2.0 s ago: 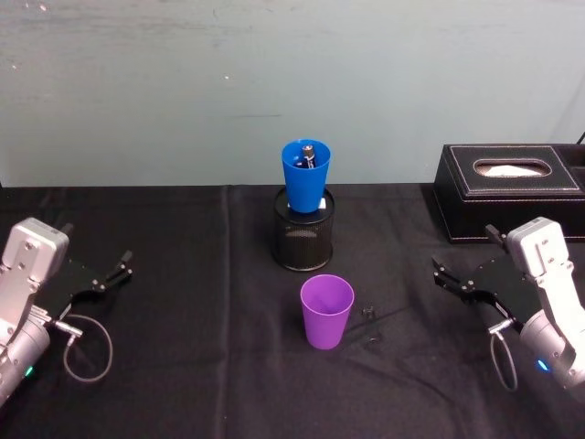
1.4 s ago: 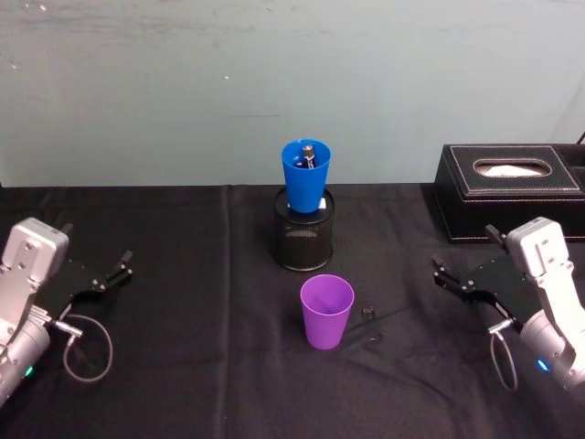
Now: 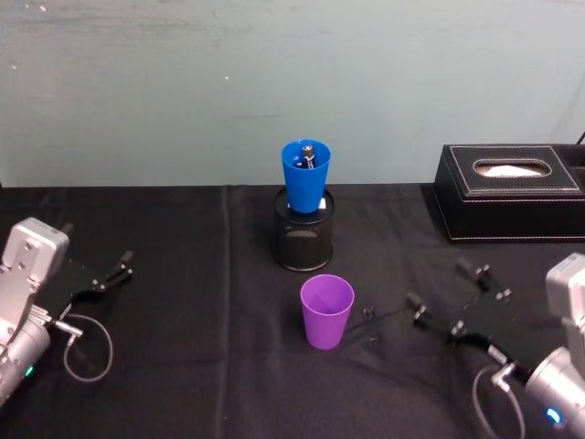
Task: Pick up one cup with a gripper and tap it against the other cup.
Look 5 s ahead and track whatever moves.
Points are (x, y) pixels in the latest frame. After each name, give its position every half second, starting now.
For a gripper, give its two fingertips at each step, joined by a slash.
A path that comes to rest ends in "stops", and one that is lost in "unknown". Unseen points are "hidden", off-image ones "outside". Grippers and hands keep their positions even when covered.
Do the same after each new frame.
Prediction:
purple plastic cup: (326, 311) (326, 311) (326, 311) (326, 311) (326, 311) (326, 311) (326, 311) (324, 311) (326, 273) (323, 240) (323, 236)
robot's right gripper: (411, 296)/(458, 264) (353, 341)/(391, 300) (320, 334)/(356, 293) (306, 319)/(343, 280) (302, 317)/(340, 280) (302, 320)/(339, 283) (303, 319)/(338, 284) (306, 315)/(334, 287) (306, 278)/(335, 249) (302, 241)/(331, 213) (301, 228)/(330, 199)

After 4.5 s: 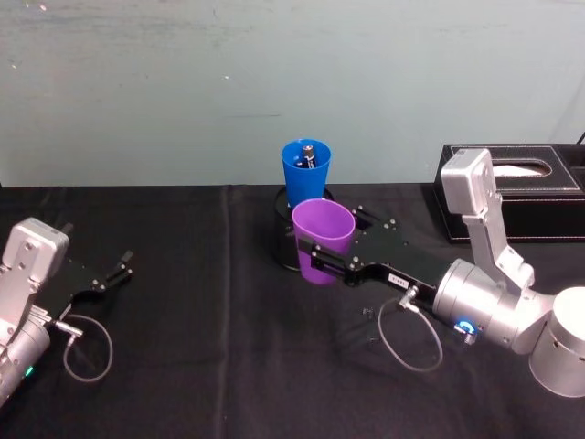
robot's right gripper: (302, 241)/(331, 213) (301, 228)/(330, 199) stops

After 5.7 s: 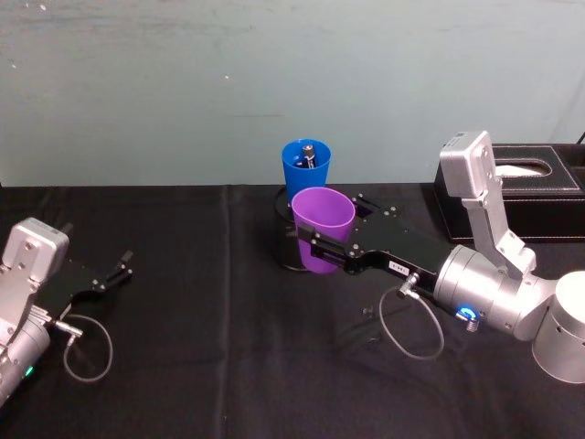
purple plastic cup: (323, 229) (323, 229) (323, 229) (323, 229) (318, 235) (313, 242) (310, 246) (312, 233) (316, 217) (317, 208) (316, 202)
robot's right gripper: (301, 230)/(331, 202) (301, 230)/(331, 202) (301, 230)/(331, 202) (301, 230)/(331, 202) (301, 230)/(331, 202) (299, 230)/(328, 202) (287, 254)/(316, 228) (292, 231)/(320, 209) (297, 212)/(326, 191) (297, 203)/(326, 183) (296, 198)/(325, 179)

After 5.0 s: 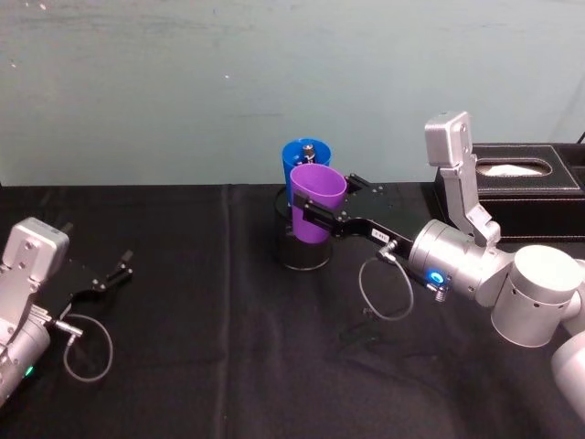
purple plastic cup: (316, 202) (317, 195) (318, 187) (319, 179) stops
robot's right gripper: (296, 198)/(325, 179) (296, 192)/(325, 172) (299, 183)/(328, 163) (300, 173)/(330, 154) stops

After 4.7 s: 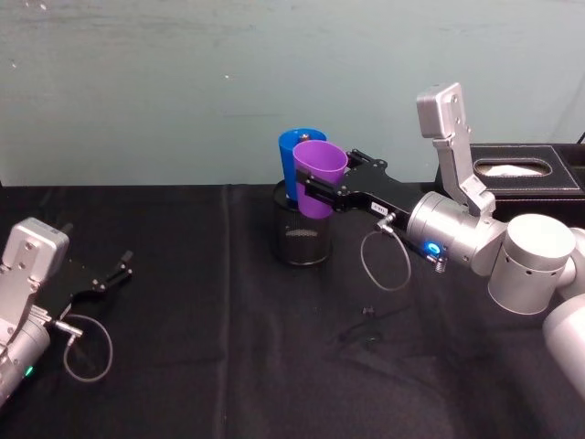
purple plastic cup: (319, 178) (319, 178) (319, 178) (319, 178) (319, 178) (319, 178) (319, 178) (311, 197) (314, 253) (324, 287) (332, 310)
robot's right gripper: (299, 174)/(328, 155) (299, 174)/(328, 155) (299, 174)/(328, 155) (299, 174)/(328, 155) (299, 174)/(328, 155) (299, 174)/(328, 155) (299, 174)/(328, 155) (287, 191)/(316, 170) (292, 252)/(322, 227) (312, 295)/(342, 269) (312, 313)/(342, 287)

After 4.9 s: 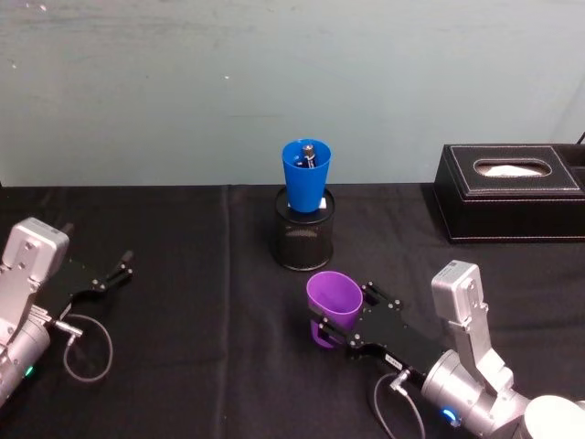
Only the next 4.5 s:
robot's right gripper: (313, 310)/(344, 284) (310, 319)/(340, 293) (306, 322)/(344, 291) (307, 304)/(350, 267) (348, 258)/(400, 230) (391, 262)/(447, 247) stops

